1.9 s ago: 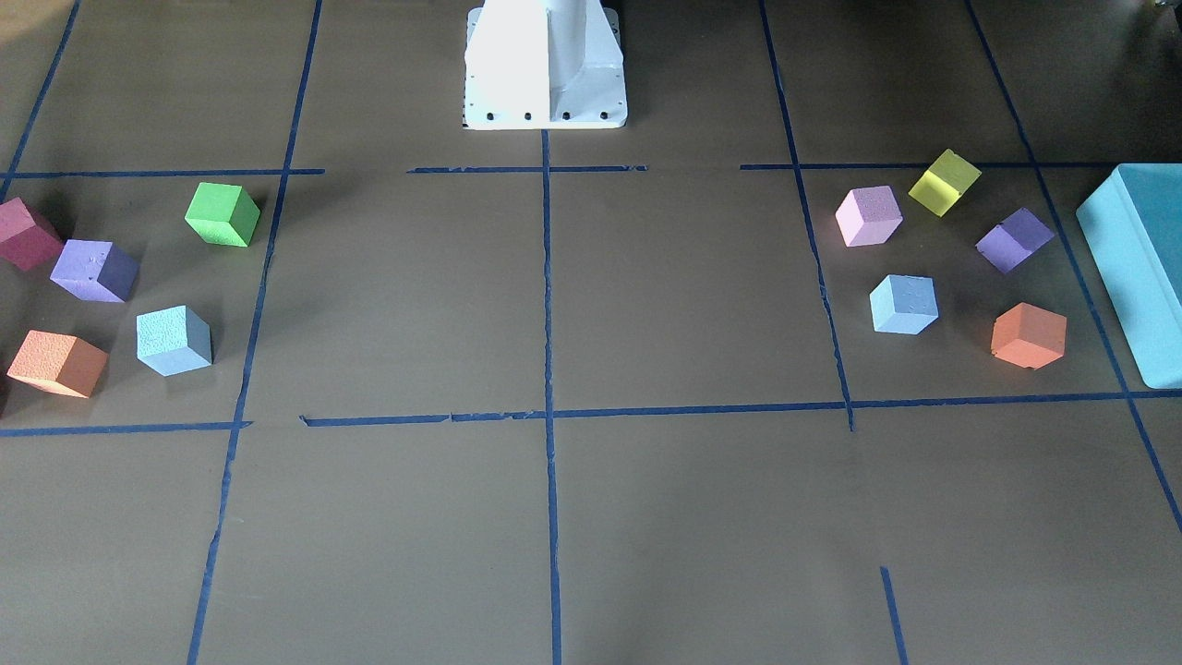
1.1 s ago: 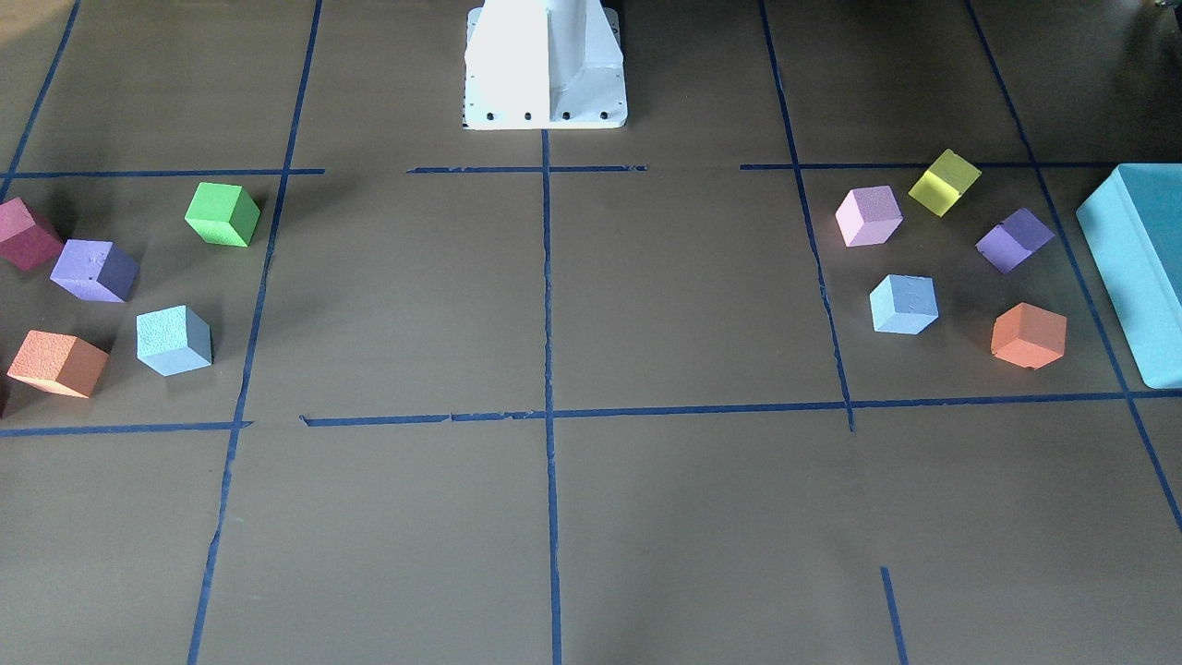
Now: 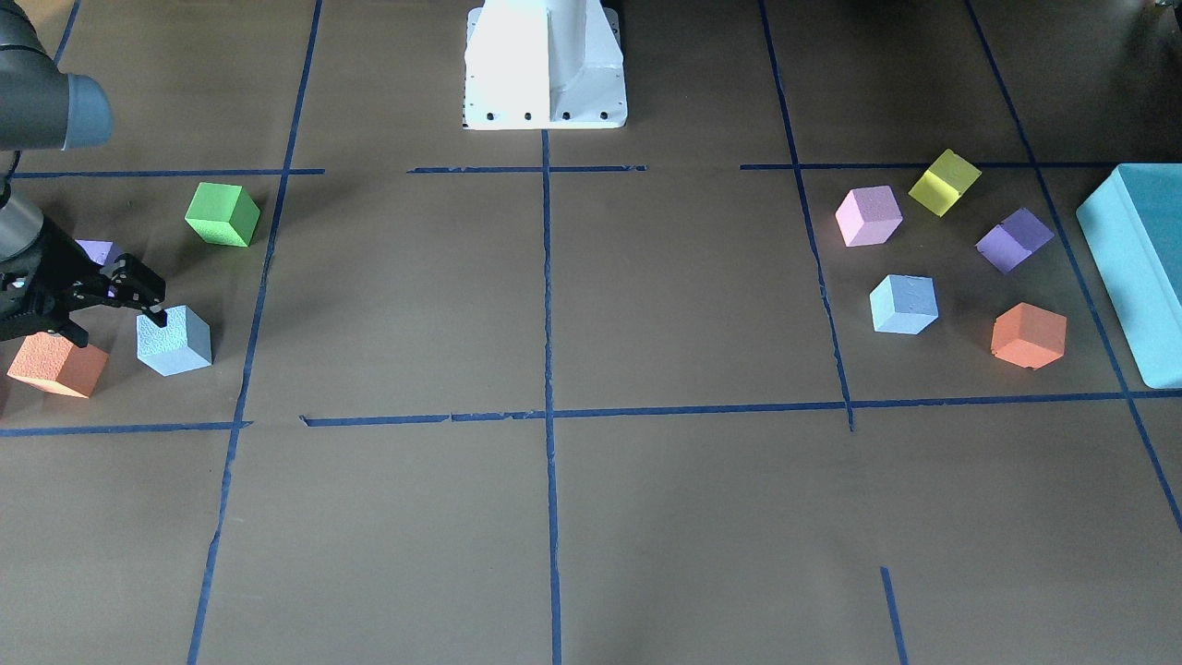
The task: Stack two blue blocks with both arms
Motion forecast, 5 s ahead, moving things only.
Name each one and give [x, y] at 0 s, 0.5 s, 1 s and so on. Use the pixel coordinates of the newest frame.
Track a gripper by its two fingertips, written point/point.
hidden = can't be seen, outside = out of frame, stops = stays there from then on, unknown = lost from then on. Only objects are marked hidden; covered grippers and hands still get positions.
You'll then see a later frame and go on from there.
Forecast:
light blue block: [174, 340] [174, 342] [177, 345] [292, 354] [461, 350] [521, 341] [552, 332] stops
robot's left gripper: outside outside outside outside outside outside outside outside outside outside/[1175, 250] [1072, 294]/[1005, 282]
robot's right gripper: [187, 321]/[116, 340] [206, 322]/[137, 339] [208, 330]/[162, 342] [330, 342]/[289, 350] [541, 333]/[502, 330] [574, 322]/[536, 318] [590, 319]/[527, 316] [512, 340]/[434, 341] [133, 329]/[39, 353] outside outside

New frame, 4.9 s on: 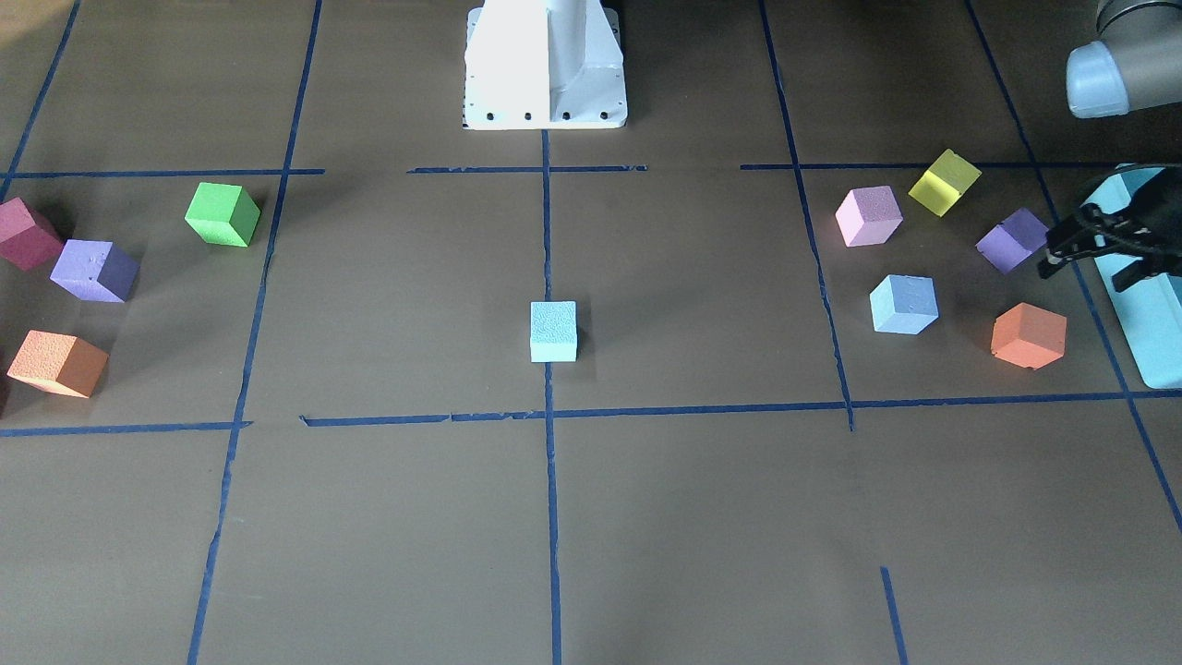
robot's left gripper: [1114, 286]/[1045, 274] [994, 309]/[929, 300] [953, 307]/[892, 299] [942, 314]/[882, 307] [923, 317]/[883, 313] [853, 321]/[813, 318] [681, 332]/[635, 329] [573, 323]/[528, 324] [572, 321]/[530, 323] [588, 323]/[534, 325] [618, 316]/[546, 316]

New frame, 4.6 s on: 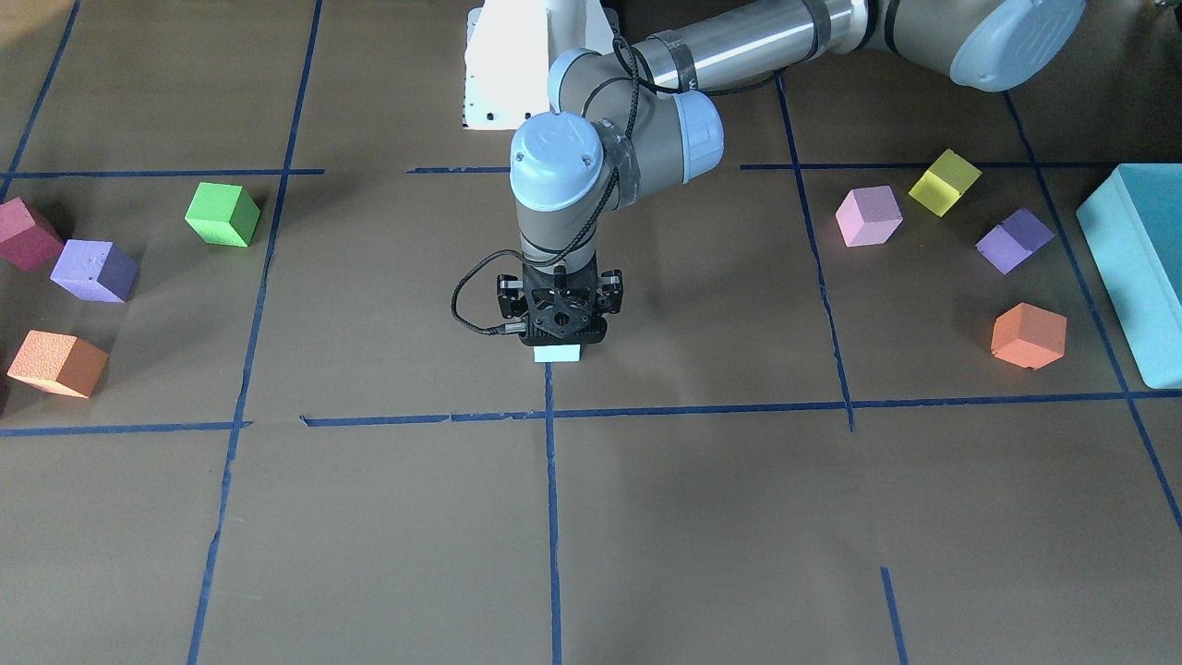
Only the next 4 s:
robot's left gripper: [592, 322]/[531, 324] [641, 313]/[566, 312] [942, 329]/[861, 311] outside/[1122, 259] outside/[1153, 211] outside/[1167, 200] stops

